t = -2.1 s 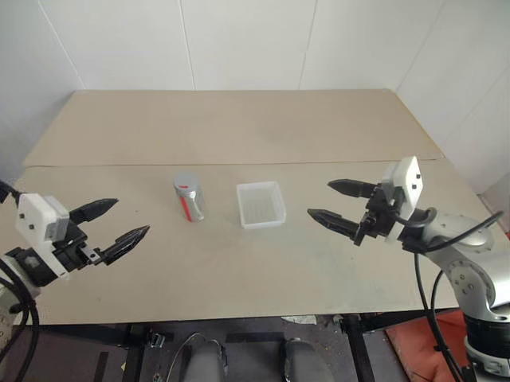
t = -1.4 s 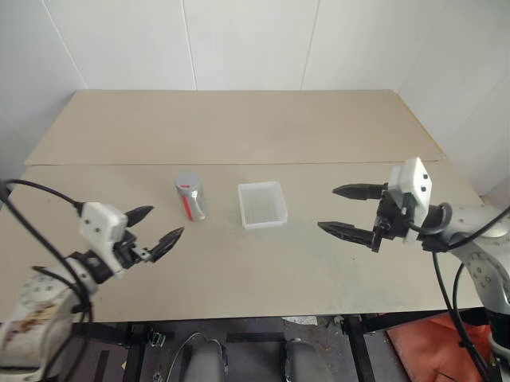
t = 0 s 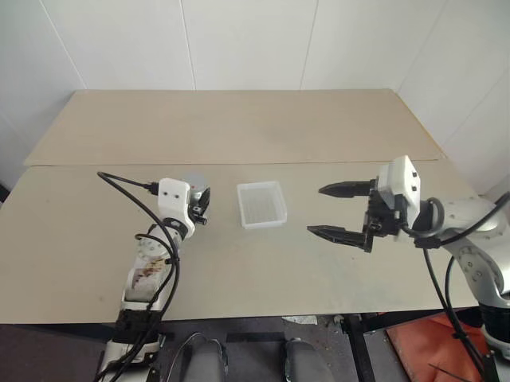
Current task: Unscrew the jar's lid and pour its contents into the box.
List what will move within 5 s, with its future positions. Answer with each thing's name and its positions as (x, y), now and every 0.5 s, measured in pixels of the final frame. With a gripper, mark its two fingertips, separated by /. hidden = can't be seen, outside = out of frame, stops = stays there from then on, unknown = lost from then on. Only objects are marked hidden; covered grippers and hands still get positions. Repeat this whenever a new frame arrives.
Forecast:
silver jar with red stripe: (190, 200) (216, 197) (237, 196) (239, 196) (239, 198) (239, 206) (236, 214) (221, 200) stops
grey lid with red mark: (192, 181) (214, 174) (233, 170) (237, 171) (237, 174) (237, 183) (234, 190) (217, 176) stops
left gripper: (183, 183)/(210, 188) (216, 178)/(233, 190) (248, 177)/(256, 198) (250, 179)/(258, 199) (251, 181)/(259, 202) (253, 191)/(258, 212) (252, 201)/(253, 223) (234, 182)/(239, 203) (236, 183)/(242, 203) (235, 185)/(241, 205) (235, 187)/(240, 207)
right gripper: (318, 191)/(307, 228) (280, 165)/(265, 200) (243, 146)/(225, 177) (233, 154)/(216, 183) (227, 155)/(214, 182) (222, 165)/(220, 194) (223, 171)/(234, 209) (236, 145)/(224, 186) (214, 148)/(197, 183) (222, 147)/(205, 184) (230, 146)/(213, 184)

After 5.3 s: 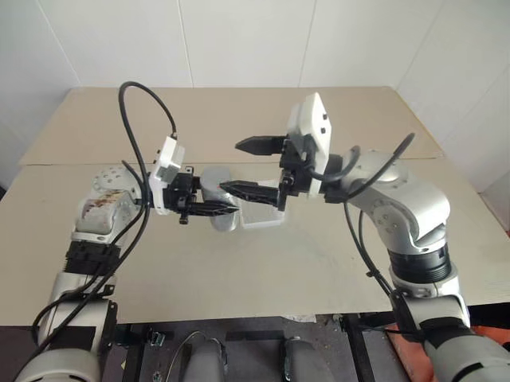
grey lid with red mark: (216, 180) (223, 178) (212, 178) (209, 180) (215, 177) (216, 176) (213, 177) (208, 178) (210, 179) (214, 180) (224, 169)
right gripper: (235, 146)/(218, 185) (212, 153)/(197, 189) (223, 149)/(210, 183) (245, 143)/(231, 177) (219, 146)/(204, 183) (203, 148)/(188, 188) (210, 151)/(196, 189) (243, 143)/(226, 175) (244, 150)/(229, 187) (220, 155)/(205, 195) (221, 147)/(207, 182)

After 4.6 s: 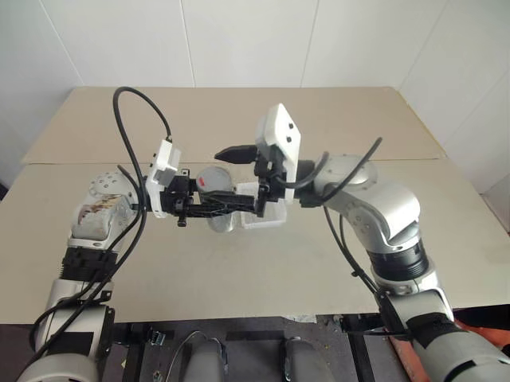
silver jar with red stripe: (218, 205) (218, 207) (217, 209) (215, 205) (211, 189) (214, 179) (245, 168) (271, 158) (248, 170) (225, 181) (206, 191)
grey lid with red mark: (214, 181) (226, 167) (238, 152) (280, 163) (326, 216) (328, 219) hidden hidden hidden hidden (328, 219)
left gripper: (233, 189)/(237, 209) (233, 192)/(236, 213) (233, 196)/(235, 217) (230, 192)/(234, 212) (218, 173)/(231, 192) (216, 167)/(232, 183) (251, 161)/(263, 173) (280, 154)/(289, 163) (252, 162)/(267, 171) (224, 171)/(245, 179) (196, 175)/(229, 189)
right gripper: (214, 156)/(199, 196) (223, 145)/(208, 178) (232, 134)/(218, 161) (277, 149)/(261, 166) (328, 205)/(309, 215) (333, 206)/(310, 222) (320, 198)/(300, 219) (308, 191)/(293, 215) (307, 188)/(291, 212) (306, 185)/(289, 210) (304, 183)/(288, 208)

